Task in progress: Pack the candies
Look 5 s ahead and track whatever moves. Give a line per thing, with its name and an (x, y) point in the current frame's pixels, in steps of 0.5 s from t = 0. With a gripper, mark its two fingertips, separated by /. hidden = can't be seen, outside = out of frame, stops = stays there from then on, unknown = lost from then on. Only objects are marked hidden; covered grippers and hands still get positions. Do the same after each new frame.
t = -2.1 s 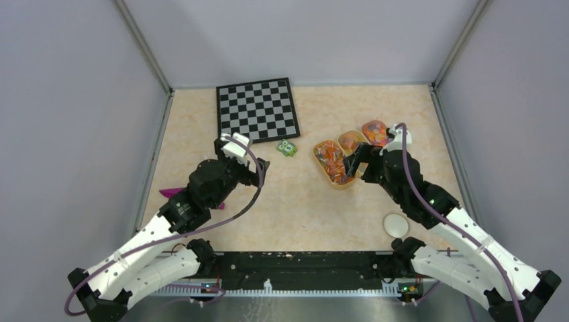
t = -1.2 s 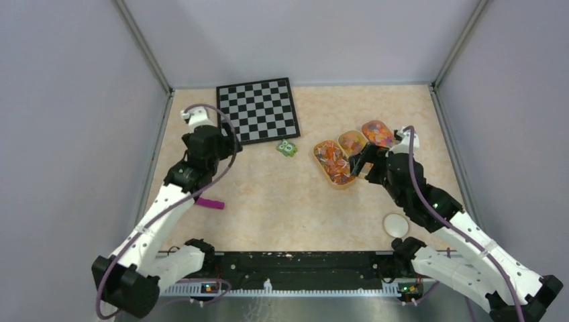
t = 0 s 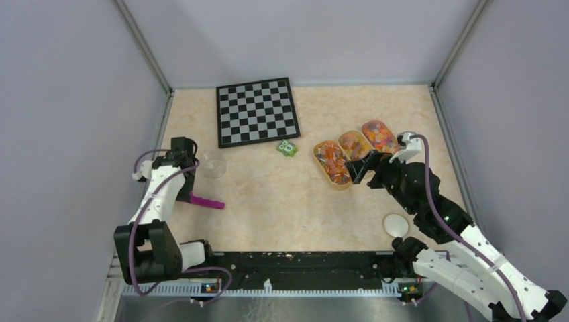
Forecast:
magenta plastic scoop: (188, 197) (188, 199) (190, 200) (195, 186) (229, 169) (253, 160) (259, 162) (260, 160) (271, 152) (261, 155) (250, 150)
robot's left gripper: (182, 199)/(185, 180) (193, 212)/(196, 195) (198, 210)/(199, 205) (196, 192)/(198, 186) (243, 177)/(245, 173) (263, 175)/(266, 172) (269, 178)/(271, 174) (266, 174)/(276, 167) (270, 165)/(275, 167) (273, 168)/(275, 168) (264, 163)/(265, 161)
robot's right gripper: (346, 161)/(369, 162) (345, 163)/(368, 163) (348, 165)/(370, 165) (334, 172)/(353, 168) (303, 184)/(316, 182) (266, 193)/(279, 187) (264, 193)/(273, 188) (270, 185)/(273, 185) (280, 179)/(280, 179) (275, 185)/(274, 186) (278, 182)/(279, 184)

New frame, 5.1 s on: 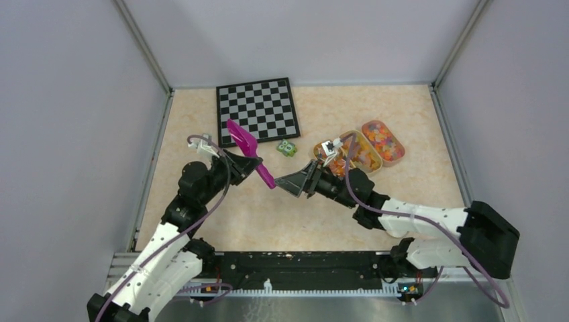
magenta plastic scoop: (247, 149) (244, 157) (244, 161) (248, 160) (259, 160) (264, 170) (262, 179) (262, 183) (261, 185) stops
robot's left gripper: (258, 160)/(260, 159) (253, 172)/(256, 169) (254, 178)/(257, 174) (255, 177)/(260, 169) (252, 174)/(263, 160) (252, 174)/(262, 164) (256, 177)/(256, 177) (258, 184)/(258, 184) (256, 186)/(256, 186) (257, 190)/(257, 190) (261, 192)/(261, 192)
robot's right gripper: (274, 180)/(282, 178) (252, 198)/(270, 180) (254, 196)/(262, 185) (260, 185)/(262, 184) (278, 182)/(280, 181) (284, 191)/(286, 190) (279, 200)/(286, 193) (275, 203)/(284, 193) (271, 201)/(280, 191) (270, 204)/(281, 192) (274, 203)/(287, 189)

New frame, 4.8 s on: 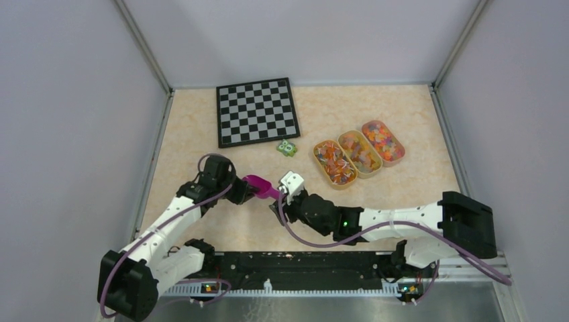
magenta plastic scoop: (262, 188) (266, 191) (265, 192) (269, 195) (269, 195) (268, 195) (265, 196) (261, 194) (261, 192) (275, 184) (294, 174)
robot's left gripper: (258, 191)/(258, 191) (262, 194)/(262, 193) (260, 195)/(261, 195) (265, 197)/(265, 197) (266, 198)/(266, 198) (263, 197)/(263, 197) (262, 198)/(262, 198) (255, 197)/(255, 197) (253, 196)/(253, 196) (232, 190)/(243, 168) (195, 189)/(203, 173)
robot's right gripper: (270, 204)/(283, 191) (274, 203)/(286, 190) (273, 206)/(285, 192) (276, 209)/(290, 192) (276, 207)/(286, 194) (274, 206)/(287, 191) (274, 206)/(284, 193) (274, 205)/(287, 191) (273, 201)/(277, 197) (287, 193)/(291, 189) (308, 184)/(313, 180)

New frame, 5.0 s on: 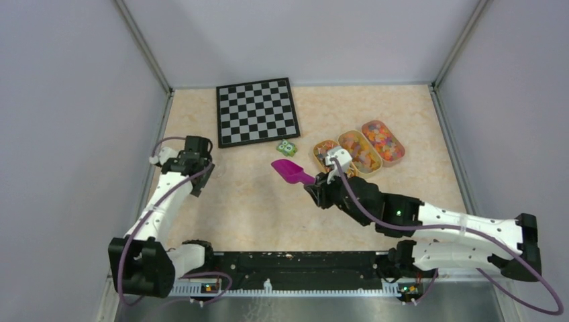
magenta plastic scoop: (293, 173) (306, 174) (313, 174) (329, 169) (346, 160) (348, 156) (347, 157) (348, 160) (348, 168) (348, 172) (347, 174)
clear round jar: (213, 164) (213, 164) (221, 164) (256, 168) (267, 177) (270, 188) stops
robot's left gripper: (197, 189)/(206, 172) (192, 181)/(199, 165) (204, 176)/(207, 171) (247, 172)/(247, 172) (255, 178)/(255, 178) (258, 188)/(259, 188) (262, 180)/(274, 180) (296, 137)/(302, 137) (308, 143)/(312, 143) (312, 147)/(315, 147) (313, 148)/(315, 148)
robot's right gripper: (307, 184)/(312, 181) (321, 185)/(326, 182) (326, 185)/(331, 182) (338, 181)/(344, 179) (355, 168)/(361, 167) (354, 161)/(360, 159) (355, 163)/(360, 160) (357, 166)/(362, 163) (358, 173)/(362, 169) stops

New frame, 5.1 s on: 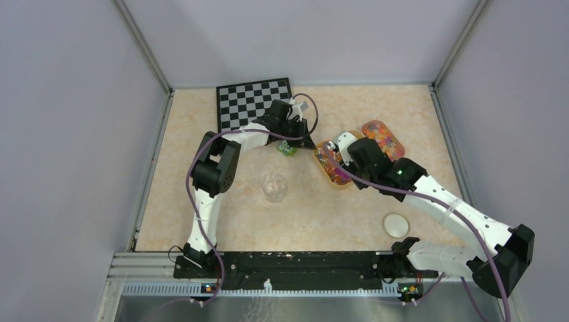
magenta plastic scoop: (347, 174) (350, 174) (350, 176) (344, 174) (340, 172) (338, 170) (340, 169) (343, 170) (345, 168) (347, 164) (349, 157)
portion of orange and red lollipops: (335, 165) (335, 165) (335, 165) (335, 165) (334, 165) (332, 164) (333, 164) (336, 165) (338, 162) (339, 158) (340, 150)

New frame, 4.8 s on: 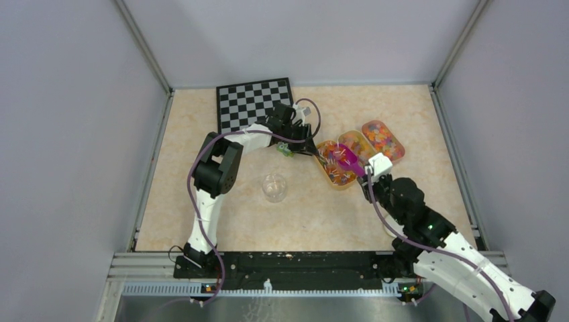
magenta plastic scoop: (349, 160) (349, 151) (339, 156) (323, 169) (309, 177) (296, 187) (294, 187) (293, 190) (293, 189) (293, 186) (303, 174)
portion of orange and red lollipops: (340, 154) (340, 142) (330, 149) (313, 164) (299, 174) (285, 185) (283, 185) (279, 188) (277, 187) stops
robot's left gripper: (313, 154)/(318, 154) (313, 154)/(318, 154) (310, 151)/(319, 150) (293, 131)/(313, 132) (241, 123)/(267, 120) (205, 147)/(232, 142) (202, 149)/(229, 145) (201, 149)/(228, 145) (201, 149)/(228, 145) (201, 149)/(228, 145) (206, 152)/(233, 147)
robot's right gripper: (359, 176)/(365, 173) (361, 171)/(367, 167) (355, 174)/(360, 170) (339, 184)/(343, 180) (328, 187)/(331, 183) (316, 195)/(318, 190) (313, 193)/(316, 188) (309, 194)/(311, 190) (308, 192)/(311, 187) (308, 191)/(311, 186) (323, 188)/(325, 182)

